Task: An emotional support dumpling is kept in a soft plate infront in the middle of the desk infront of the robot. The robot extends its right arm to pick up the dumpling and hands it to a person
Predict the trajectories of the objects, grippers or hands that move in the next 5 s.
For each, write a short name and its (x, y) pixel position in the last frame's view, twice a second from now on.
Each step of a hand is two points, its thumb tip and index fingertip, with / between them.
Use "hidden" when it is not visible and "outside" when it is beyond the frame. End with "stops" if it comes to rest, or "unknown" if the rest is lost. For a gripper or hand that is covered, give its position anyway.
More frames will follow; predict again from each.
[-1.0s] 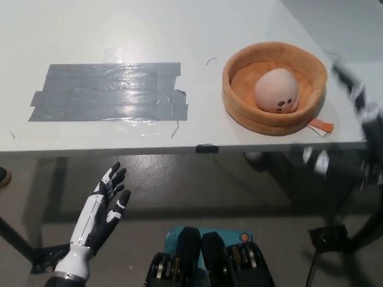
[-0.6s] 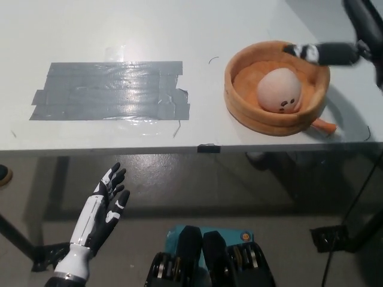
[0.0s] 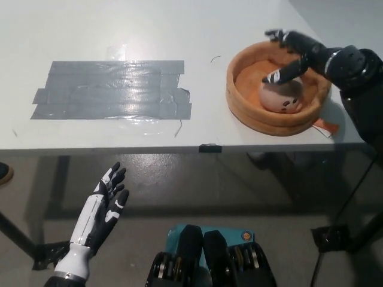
pale pink plush dumpling: (281, 92) (282, 97) (282, 98) (278, 91) (273, 64) hidden hidden (223, 20) (214, 21) (201, 47) hidden
soft orange plush plate: (278, 88) (278, 88) (278, 88) (278, 85) (278, 80) stops
left robot hand: (126, 191)/(118, 163) (126, 187)/(119, 158) (125, 184)/(119, 155) (126, 184)/(119, 155) (126, 184)/(119, 155) (126, 181)/(120, 152) (130, 178)/(124, 149) (131, 178)/(124, 148) (132, 176)/(125, 146) stops
right robot hand: (263, 80)/(266, 33) (267, 111)/(268, 74) (274, 115)/(269, 84) (268, 104)/(275, 74) (260, 80)/(273, 44) outside outside (205, 26)/(224, 0) (196, 27)/(215, 0) (196, 71)/(202, 25) (203, 48)/(206, 0)
human hand: outside outside outside outside outside outside outside (184, 39)/(215, 74) (181, 33)/(213, 68) (177, 33)/(187, 69) outside

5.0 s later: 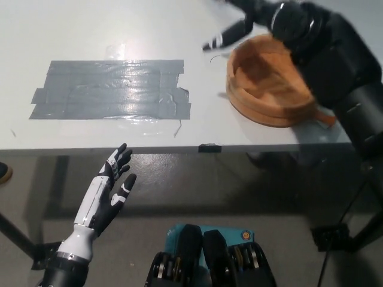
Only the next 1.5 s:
left robot hand: (133, 175)/(125, 144) (135, 176)/(124, 146) (134, 179)/(125, 150) (135, 185)/(126, 157)
right robot hand: (203, 48)/(206, 0) outside (226, 138)/(237, 61) (255, 231)/(281, 157)

